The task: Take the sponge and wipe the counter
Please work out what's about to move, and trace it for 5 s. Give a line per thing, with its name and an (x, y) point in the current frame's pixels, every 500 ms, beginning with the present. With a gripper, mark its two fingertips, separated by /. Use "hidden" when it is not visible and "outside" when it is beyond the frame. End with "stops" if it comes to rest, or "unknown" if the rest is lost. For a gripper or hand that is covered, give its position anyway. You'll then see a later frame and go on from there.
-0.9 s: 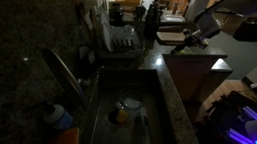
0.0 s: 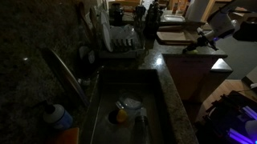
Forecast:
yellow-green sponge: (192, 52) (193, 52) (194, 51) (199, 51) (204, 51) (209, 51) (196, 49) (183, 46) (173, 47) (170, 51) (170, 51)
gripper: (183, 52)/(183, 52) (185, 52)/(185, 52) (187, 52)/(187, 51) (197, 51)/(198, 50) (205, 53)/(205, 52) (202, 52)/(201, 51) (181, 52)/(180, 51) (171, 47)/(171, 46) (165, 48)/(164, 46) (164, 53)/(164, 52) (165, 55)/(163, 52)

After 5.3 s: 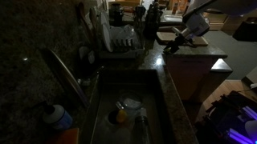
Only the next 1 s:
yellow-green sponge: (169, 50) (173, 49) (177, 47)
gripper: (167, 55)/(165, 51) (174, 54)/(170, 50) (176, 51)/(174, 45)

